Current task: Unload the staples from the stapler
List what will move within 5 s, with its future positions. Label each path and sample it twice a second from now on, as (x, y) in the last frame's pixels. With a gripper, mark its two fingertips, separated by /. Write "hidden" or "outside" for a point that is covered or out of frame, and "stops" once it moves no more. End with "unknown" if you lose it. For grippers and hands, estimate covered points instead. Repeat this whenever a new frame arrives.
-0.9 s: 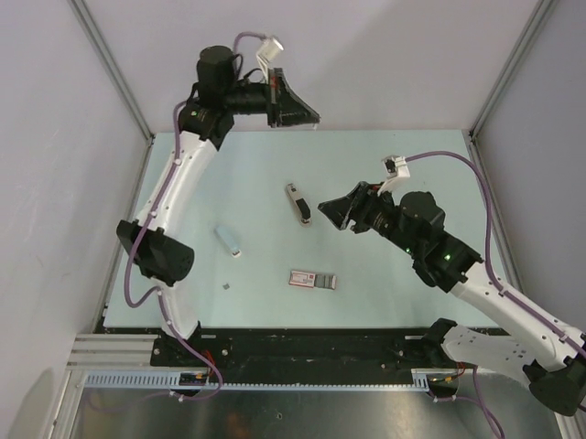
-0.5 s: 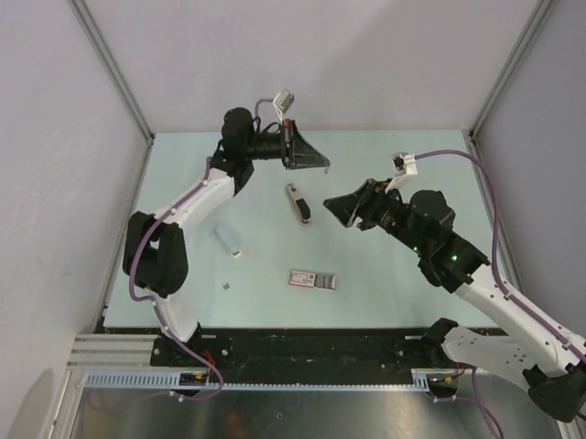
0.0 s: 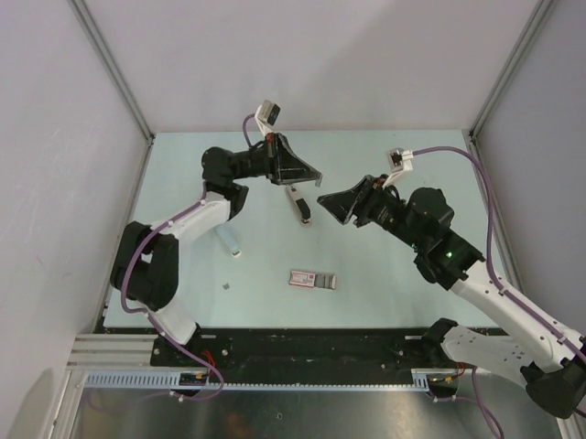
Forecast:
small strip of staples: (319, 181) (319, 188) (320, 190) (320, 192) (319, 230) hidden hidden hidden hidden hidden hidden
robot's left gripper: (321, 174)/(321, 174) (321, 182)/(321, 182) (321, 182)/(321, 182) (323, 184)/(319, 183) (290, 183)/(306, 191) (270, 205)/(288, 219) (269, 211)/(287, 226) stops
robot's right gripper: (320, 197)/(332, 195) (317, 190)/(325, 189) (317, 189)/(320, 189) (318, 193)/(320, 193) (318, 243)/(321, 244) (325, 275)/(328, 275) (323, 278)/(326, 279) stops

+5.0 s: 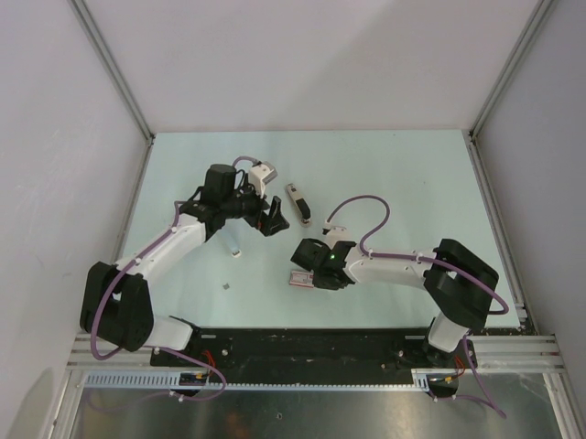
robot's left gripper: (271, 208)/(289, 224) (270, 207)/(288, 224) (270, 208)/(288, 225) (271, 208)/(289, 225) (270, 207)/(288, 224) (271, 207)/(288, 225) (282, 235)/(291, 256) (282, 249)/(288, 271) (287, 252)/(292, 275) stops
robot's right gripper: (323, 282)/(327, 282) (323, 282)/(326, 282) (323, 282)/(327, 282) (323, 282)/(327, 282) (321, 282)/(330, 283) (328, 268)/(333, 269) (347, 284)/(351, 286) (337, 283)/(341, 286) (336, 281)/(337, 282) (336, 283)/(336, 283) (327, 283)/(327, 283)

